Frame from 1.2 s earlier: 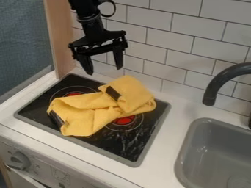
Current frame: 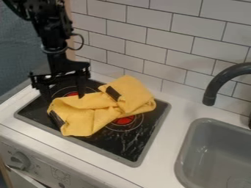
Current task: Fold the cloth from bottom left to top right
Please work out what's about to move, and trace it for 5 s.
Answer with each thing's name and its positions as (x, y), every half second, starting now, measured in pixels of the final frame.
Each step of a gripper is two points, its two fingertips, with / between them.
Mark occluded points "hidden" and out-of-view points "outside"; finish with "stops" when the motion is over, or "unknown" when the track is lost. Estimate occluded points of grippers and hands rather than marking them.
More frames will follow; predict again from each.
yellow cloth with black tabs: (103, 106) (103, 107) (103, 107) (104, 106) (106, 106) (111, 102) (117, 96) (122, 96) (125, 98) stops
black robot gripper: (49, 103)/(81, 98) (42, 117)/(73, 112) (45, 126)/(68, 120) (54, 126)/(63, 124) (58, 124)/(64, 121) (71, 102)/(77, 100) (94, 79)/(100, 77) (116, 83)/(121, 81) (128, 92)/(134, 90) (126, 95)/(138, 88) (120, 93)/(140, 81)

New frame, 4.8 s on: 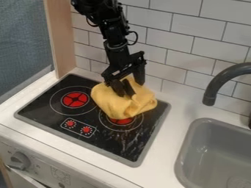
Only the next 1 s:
black robot gripper: (122, 96)/(141, 85) (118, 87)/(139, 75) (115, 78)/(138, 64)

